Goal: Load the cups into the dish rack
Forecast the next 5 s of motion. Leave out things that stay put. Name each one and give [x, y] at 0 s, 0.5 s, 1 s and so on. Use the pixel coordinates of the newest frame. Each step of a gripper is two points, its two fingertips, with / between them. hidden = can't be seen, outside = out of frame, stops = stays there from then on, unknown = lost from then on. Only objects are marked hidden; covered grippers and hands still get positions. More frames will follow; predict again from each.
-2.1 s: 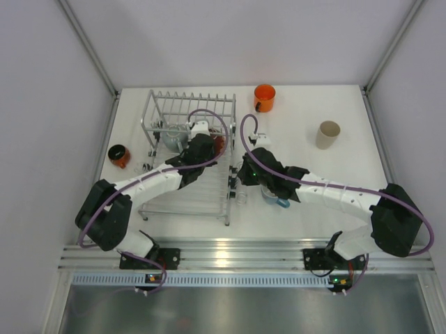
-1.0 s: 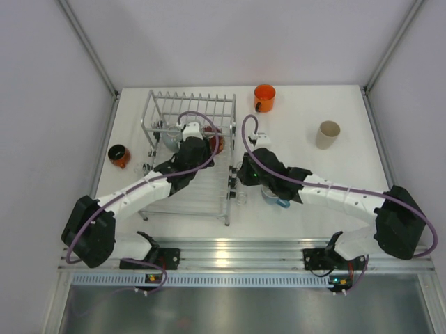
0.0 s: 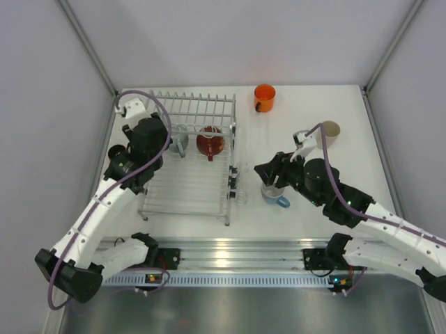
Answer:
small orange mug with black interior: [119, 156] [119, 156] [119, 156] [119, 156] [118, 157] [117, 157] [108, 139] [111, 118] [171, 111] [199, 121] [202, 127]
robot's left gripper: [145, 137]/[161, 130] [105, 141]/[117, 133] [113, 151]/[124, 145] [121, 153]/[127, 150] [121, 154]/[125, 152] [123, 157]/[124, 157] [109, 136]/[110, 135] [117, 105]/[118, 105] [174, 96]/[174, 96] [204, 120]/[204, 120] [201, 128]/[201, 128]
robot's right gripper: [256, 166]/[267, 164] [269, 169]/[281, 166] [273, 170]/[285, 166] [273, 170]/[286, 165] [275, 169]/[287, 165] [276, 170]/[289, 165] [273, 171]/[286, 167] [261, 175]/[274, 167] [215, 168]/[225, 157] [196, 158]/[201, 151] [196, 152]/[198, 149]

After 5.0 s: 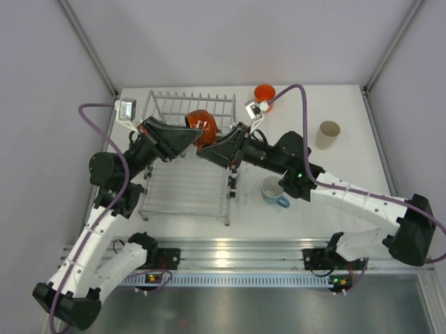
small orange mug with black interior: [201, 127] [207, 131] [212, 132] [226, 131] [219, 140] [204, 159] [200, 169] [204, 170] [210, 170] stops
robot's left gripper: [201, 128]/[201, 129] [204, 131]/[203, 133] [205, 130]/[205, 137] [192, 136]/[201, 135] [147, 147]/[167, 135] [126, 149]/[148, 134] [126, 150]/[148, 135] [122, 147]/[143, 132] stops
robot's right gripper: [197, 152]/[198, 149] [202, 153]/[203, 152] [207, 151]/[208, 150] [221, 149]/[223, 149] [220, 156]/[222, 155] [209, 174]/[211, 173] [210, 182]/[212, 180] [214, 182]/[215, 180] [221, 180]/[222, 178] [218, 181]/[223, 175] [219, 177]/[226, 169]

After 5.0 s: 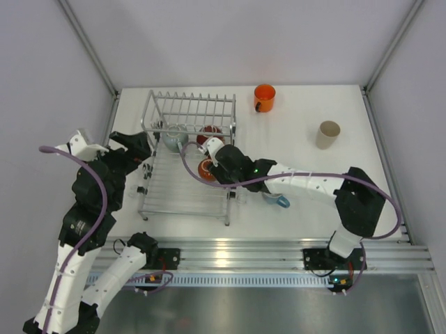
beige tumbler: [328, 135] [328, 135] [328, 135] [328, 135] [328, 136] [328, 137] [318, 126] [292, 122] [248, 134] [230, 139] [228, 138]
robot's left gripper: [123, 148]/[144, 133] [172, 140]/[193, 137] [206, 156]/[220, 160] [208, 158]/[221, 163] [206, 156]/[219, 162] [207, 157]/[220, 161] [209, 154]/[222, 155] [218, 145]/[225, 144] [221, 143]/[225, 143] [218, 143]/[221, 146] [219, 143]/[218, 147]
robot's right gripper: [219, 177]/[226, 169] [236, 169]/[245, 163] [301, 144]/[311, 144] [315, 129]/[326, 129] [316, 133]/[326, 133] [320, 136]/[321, 136] [317, 125]/[318, 125] [300, 122]/[300, 122] [259, 136]/[259, 135] [242, 141]/[242, 141] [241, 139]/[241, 139]

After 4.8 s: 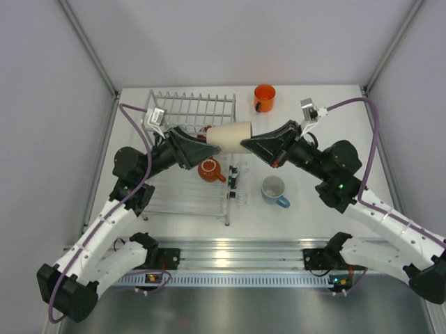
beige tumbler: [229, 138] [226, 138] [223, 139] [220, 141] [190, 146] hidden hidden [169, 161] stops
robot's left gripper: [219, 143]/[219, 147] [219, 143]/[218, 146] [219, 143]/[219, 145] [211, 145]/[217, 148] [171, 148]/[189, 147] [159, 157]/[178, 155] [161, 160]/[179, 159] [156, 161]/[175, 160] [157, 166]/[175, 164] [158, 167]/[177, 165] [155, 164]/[179, 161]
robot's right gripper: [242, 140]/[242, 140] [237, 140]/[238, 140] [236, 145]/[237, 142] [238, 153]/[246, 141] [244, 149]/[259, 138] [247, 150]/[264, 139] [253, 151]/[271, 139] [256, 150]/[274, 138] stops

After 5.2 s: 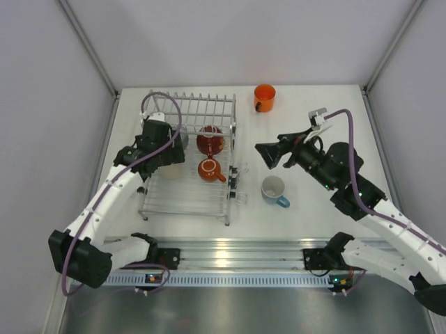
blue flowered mug: [274, 191] [274, 191] [274, 191] [274, 191] [269, 188] [277, 172] [271, 159] [262, 151] [252, 145] [237, 138] [221, 138]
robot's left gripper: [155, 159]/[179, 156] [153, 150]/[178, 146] [166, 148]/[188, 147] [168, 148]/[190, 148] [171, 148]/[192, 148] [179, 148]/[198, 149] [199, 141]/[210, 145] [207, 141]/[212, 146] [209, 139]/[212, 146] [217, 147]/[217, 154] [222, 151]/[222, 156]
robot's right gripper: [257, 144]/[278, 135] [268, 154]/[281, 151] [274, 174]/[284, 170] [274, 184]/[281, 181] [275, 182]/[276, 181] [286, 168]/[287, 168] [281, 146]/[282, 146] [275, 135]/[275, 134] [259, 137]/[259, 137] [244, 126]/[244, 126] [225, 130]/[226, 130]

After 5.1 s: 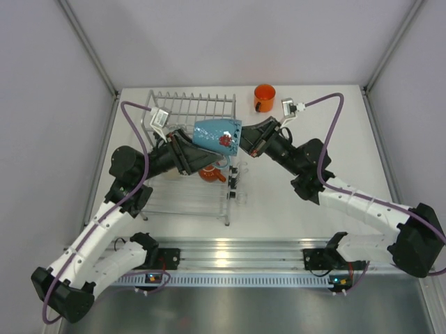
blue flowered mug: [217, 138] [217, 140] [207, 142] [185, 148] [159, 164] [158, 176] [159, 184] [161, 189] stops
robot's left gripper: [222, 152]/[222, 155] [221, 154]/[221, 155] [210, 158]/[212, 159] [189, 162]/[192, 161] [161, 176]/[165, 173] [162, 183]/[166, 180] [163, 192]/[166, 188] [165, 198]/[169, 195] [166, 198]/[170, 195] [165, 200]/[172, 194] [162, 196]/[177, 182]
robot's right gripper: [224, 130]/[225, 129] [224, 132]/[225, 130] [240, 141]/[243, 136] [248, 141]/[252, 136] [256, 142]/[262, 138] [268, 144]/[275, 140] [275, 145]/[283, 141] [275, 147]/[283, 143] [280, 148]/[289, 143] [286, 148]/[295, 144] [285, 148]/[295, 145]

